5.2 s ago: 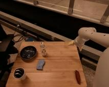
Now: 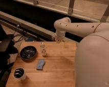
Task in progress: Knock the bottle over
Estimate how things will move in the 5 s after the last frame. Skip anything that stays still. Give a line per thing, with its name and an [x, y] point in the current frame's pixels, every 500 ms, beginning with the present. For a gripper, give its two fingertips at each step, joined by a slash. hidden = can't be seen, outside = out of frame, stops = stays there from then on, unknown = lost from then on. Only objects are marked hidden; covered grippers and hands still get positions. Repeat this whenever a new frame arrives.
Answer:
robot's right gripper: [57, 43]/[59, 44] [54, 42]/[56, 43] [51, 41]/[52, 42] [47, 41]/[48, 41] [43, 41]/[45, 41] [43, 41]/[44, 41] [44, 41]/[45, 41] [43, 39]/[44, 39] [44, 40]/[44, 40] [45, 45]/[45, 45] [46, 51]/[46, 51]

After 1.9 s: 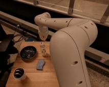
clear plastic bottle with white cap: [43, 50] [43, 50] [43, 50] [43, 50] [43, 50] [43, 50] [43, 50] [43, 50] [43, 46] stops
robot's right gripper: [43, 41]/[45, 41] [43, 41]/[45, 41] [45, 41]/[46, 41] [44, 39]/[44, 39] [44, 40]/[44, 40] [44, 44]/[45, 44] [46, 49]/[46, 49] [44, 51]/[45, 51] [43, 46]/[44, 46] [43, 44]/[43, 44] [44, 41]/[45, 41]

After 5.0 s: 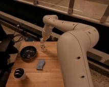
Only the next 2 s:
clear plastic bottle with white cap: [43, 45] [43, 45] [43, 46] [43, 47] [46, 54]
robot's right gripper: [44, 41]/[45, 41] [44, 38]/[45, 38] [44, 39]/[45, 39] [43, 42]/[43, 42] [43, 47]/[46, 47]

